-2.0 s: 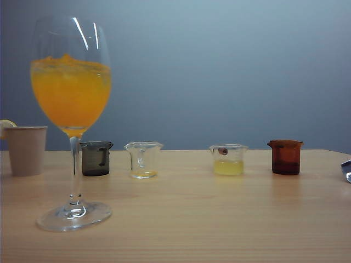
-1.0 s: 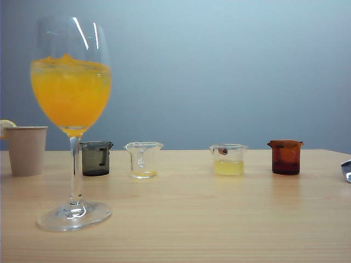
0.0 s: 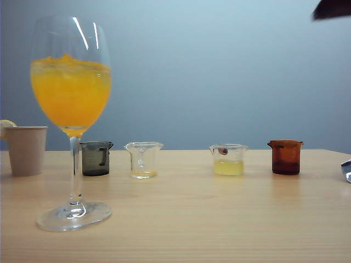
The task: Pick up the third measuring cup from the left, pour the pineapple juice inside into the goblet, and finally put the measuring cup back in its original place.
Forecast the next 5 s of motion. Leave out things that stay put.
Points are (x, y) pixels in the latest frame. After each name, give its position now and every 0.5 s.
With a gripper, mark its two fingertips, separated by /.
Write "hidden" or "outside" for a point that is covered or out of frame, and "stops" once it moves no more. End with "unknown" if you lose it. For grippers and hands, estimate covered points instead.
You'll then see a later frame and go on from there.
robot's right gripper: (310, 17)/(313, 17) (274, 87)/(277, 88) (248, 134)/(250, 134) (224, 141)/(266, 148) (205, 157)/(248, 162) (208, 163)/(250, 167) (203, 160)/(244, 164) (209, 162)/(248, 166) (205, 164)/(243, 167) (202, 165)/(240, 167) (203, 159)/(240, 160)

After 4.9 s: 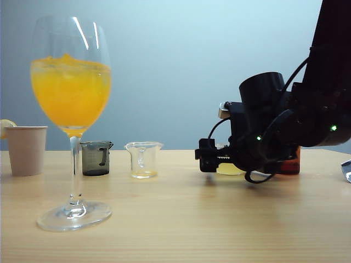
clear measuring cup with brown handle: (229, 159) (229, 159) (229, 159) (223, 121) (209, 81) (175, 42) (147, 23) (127, 15) (117, 12) (112, 12) (103, 11)
robot's right gripper: (205, 163)/(242, 165) (207, 161)/(239, 162) (210, 161)/(236, 162) (205, 140)/(231, 141) (194, 72)/(218, 78) (155, 40)/(180, 48) (122, 22)/(149, 29) (97, 12)/(127, 18) (91, 12)/(119, 12) (92, 16)/(117, 7) (82, 11)/outside

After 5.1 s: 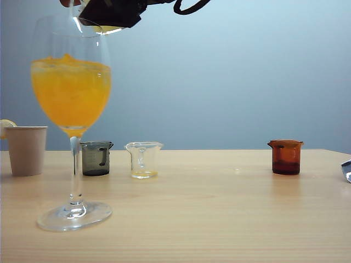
robot's right gripper: (83, 11)/outside (85, 14)/outside (85, 15)/outside (86, 16)/outside (87, 18)/outside (91, 20)/outside (92, 21)/outside (89, 21)/outside (90, 21)/outside stops

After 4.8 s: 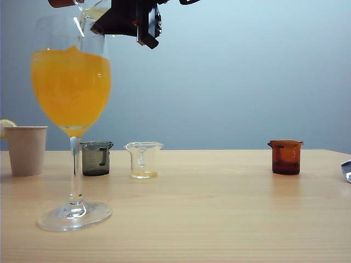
clear measuring cup with brown handle: (101, 9) (97, 8) (94, 7) (96, 7) (98, 8) (105, 9) (156, 5) (207, 57) (212, 116) (215, 136) (217, 147)
robot's right gripper: (92, 21)/outside (92, 21)/outside (85, 20)/outside (87, 22)/outside (90, 23)/outside (85, 20)/outside (141, 4)/outside (187, 52)/(213, 49) (193, 122)/(220, 120) (197, 149)/(224, 146) (195, 152)/(220, 149)

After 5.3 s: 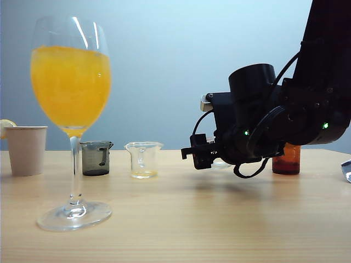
clear measuring cup with brown handle: (218, 153) (216, 160) stops
robot's right gripper: (197, 156)/(223, 154) (195, 162)/(225, 159) (190, 149)/(228, 146) (190, 163)/(228, 161) (194, 168)/(233, 164) (225, 145)/(240, 144) (258, 49)/(261, 49) outside outside outside outside

